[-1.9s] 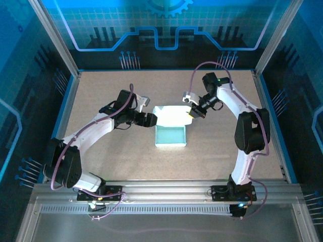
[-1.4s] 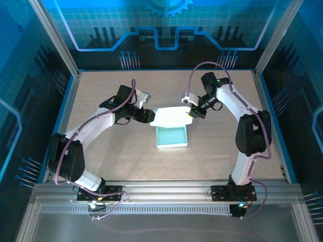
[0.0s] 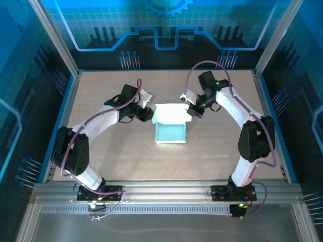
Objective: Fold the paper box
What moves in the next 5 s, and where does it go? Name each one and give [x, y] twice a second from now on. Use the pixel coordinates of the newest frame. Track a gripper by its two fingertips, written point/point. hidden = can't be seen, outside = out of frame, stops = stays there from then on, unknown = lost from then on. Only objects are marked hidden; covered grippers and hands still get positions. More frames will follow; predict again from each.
light blue paper box: [171, 123] [172, 119] [172, 114] [172, 114] [171, 115] [171, 117] [172, 120] [174, 122] [176, 125] [179, 129] [179, 129]
robot's left gripper: [153, 115]/[153, 115] [156, 112]/[156, 112] [158, 106]/[158, 106] [159, 107]/[159, 107] [158, 110]/[158, 110] [158, 115]/[158, 115] [159, 122]/[159, 122] [161, 122]/[161, 122] [163, 123]/[163, 123] [163, 124]/[168, 126] [155, 123]/[167, 130]
robot's right gripper: [188, 113]/[188, 113] [188, 111]/[189, 110] [188, 106]/[188, 106] [186, 106]/[187, 106] [185, 109]/[186, 109] [184, 114]/[184, 114] [177, 117]/[185, 116] [175, 120]/[192, 117] [192, 117]/[208, 119] [185, 124]/[198, 132] [186, 127]/[196, 133]

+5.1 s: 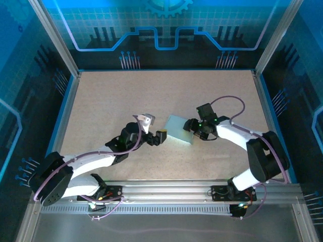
light blue paper box: [179, 129] [172, 121] [169, 122] [169, 121] [168, 119] [167, 117] [168, 117] [169, 116] [175, 109] stops
robot's left gripper: [152, 123]/[165, 130] [148, 121]/[159, 118] [151, 124]/[156, 122] [153, 124]/[155, 123] [152, 123]/[153, 123] [152, 124]/[153, 124] [152, 125]/[153, 124] [146, 119]/[153, 117] [153, 115]/[166, 129] [161, 112]/[168, 125] [160, 111]/[164, 119]
robot's right gripper: [186, 128]/[195, 134] [179, 119]/[186, 120] [178, 118]/[183, 119] [181, 113]/[189, 114] [179, 116]/[188, 119] [174, 113]/[181, 117] [175, 114]/[179, 117] [177, 113]/[180, 116] [185, 108]/[188, 111] [186, 107]/[188, 112] [188, 108]/[189, 113]

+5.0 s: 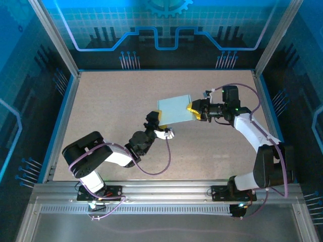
light blue paper box: [176, 110] [176, 111] [176, 111] [171, 129] [167, 136] [166, 138] [166, 139] [166, 138] [167, 138] [166, 139] [165, 140]
robot's left gripper: [160, 111]/[164, 119] [162, 112]/[164, 117] [161, 114]/[164, 119] [158, 128]/[161, 135] [154, 139]/[156, 146] [154, 140]/[156, 147] [154, 140]/[156, 147] [154, 140]/[157, 146] [155, 140]/[158, 146] [155, 139]/[158, 146] [154, 133]/[162, 148]
robot's right gripper: [188, 108]/[189, 112] [188, 109]/[189, 114] [188, 106]/[194, 117] [194, 109]/[205, 110] [185, 129]/[194, 119] [180, 130]/[184, 124] [181, 128]/[182, 126] [181, 127]/[182, 127] [181, 127]/[182, 127] [181, 127]/[182, 127] [179, 129]/[180, 128]

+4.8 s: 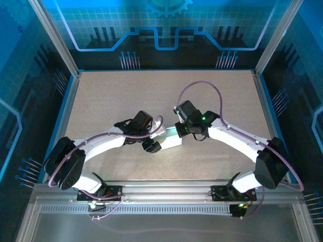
robot's left gripper: [154, 136]/[160, 147] [149, 127]/[161, 141] [136, 139]/[148, 140] [145, 142]/[150, 142] [147, 141]/[149, 141] [148, 140]/[148, 140] [148, 139]/[148, 138] [148, 139]/[148, 138] [149, 140]/[149, 140] [144, 143]/[153, 140] [142, 138]/[151, 131]

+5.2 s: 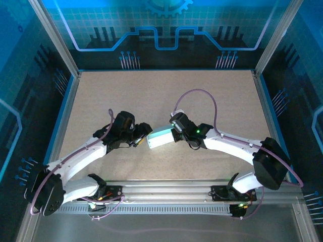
light blue paper box: [161, 136] [163, 135] [163, 134] [164, 133] [164, 132] stops
robot's left gripper: [144, 138]/[151, 131] [148, 139]/[151, 135] [149, 138]/[152, 135] [150, 138]/[152, 135] [150, 137]/[153, 135] [147, 141]/[154, 134] [150, 137]/[152, 135] [149, 138]/[153, 134] [145, 122]/[159, 122] [157, 122]/[165, 134] [158, 129]/[162, 138]
robot's right gripper: [178, 129]/[178, 128] [176, 130]/[181, 127] [173, 124]/[185, 122] [176, 124]/[179, 125] [174, 121]/[181, 123] [175, 121]/[178, 121] [175, 121]/[178, 121] [176, 119]/[179, 120] [175, 114]/[187, 116] [183, 120]/[195, 122] [185, 123]/[197, 126]

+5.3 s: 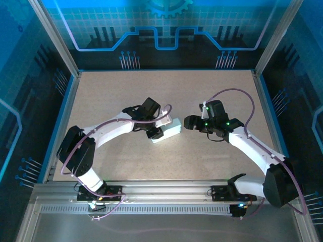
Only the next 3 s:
robot's left gripper: [158, 128]/[161, 134] [160, 123]/[161, 130] [159, 119]/[160, 136] [136, 109]/[150, 123] [105, 116]/[122, 117] [103, 114]/[119, 113] [105, 113]/[121, 112]
robot's right gripper: [186, 123]/[197, 125] [186, 123]/[198, 125] [188, 121]/[200, 124] [201, 111]/[218, 112] [215, 116]/[233, 116] [209, 115]/[226, 113] [209, 115]/[226, 113]

